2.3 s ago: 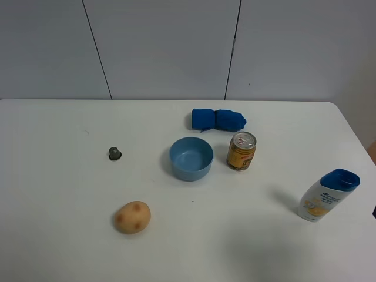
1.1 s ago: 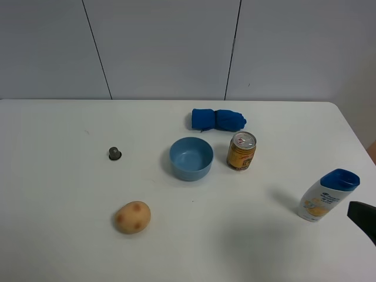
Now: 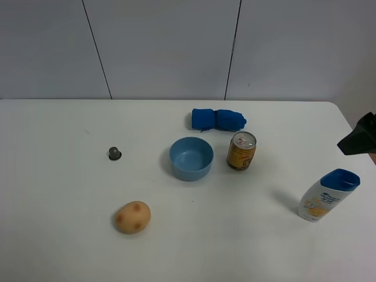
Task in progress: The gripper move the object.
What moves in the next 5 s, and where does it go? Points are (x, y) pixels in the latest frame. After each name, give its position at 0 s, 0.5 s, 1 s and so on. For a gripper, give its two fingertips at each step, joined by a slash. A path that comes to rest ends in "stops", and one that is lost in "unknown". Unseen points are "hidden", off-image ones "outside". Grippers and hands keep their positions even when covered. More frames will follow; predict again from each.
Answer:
white shampoo bottle with blue cap: (328, 196) (328, 196) (328, 196) (328, 196) (328, 196) (328, 196) (328, 196) (328, 196) (329, 193) (333, 185) (320, 135)
black robot gripper: (344, 154)/(338, 144) (346, 187)/(349, 173) (346, 207)/(354, 190) (341, 205)/(349, 187) (336, 204)/(344, 185) (332, 202)/(340, 183) (331, 199)/(337, 181) (329, 197)/(334, 180) (330, 192)/(334, 176) (335, 181)/(340, 165) (323, 127)/(328, 111)

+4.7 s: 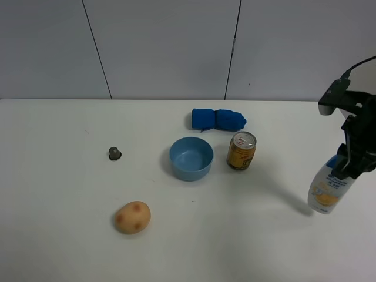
white shampoo bottle with blue cap: (334, 182) (310, 99) (265, 82) (222, 94) (212, 110) (208, 116) (207, 120) (205, 121) (208, 120) stops
black robot gripper: (337, 176)/(342, 160) (311, 88)/(317, 73) (265, 70)/(269, 57) (218, 81)/(221, 70) (208, 98)/(210, 87) (203, 105)/(206, 94) (202, 109)/(205, 97) (199, 110)/(207, 96) (197, 107)/(206, 91) (193, 61)/(207, 51) (189, 16)/(209, 12)

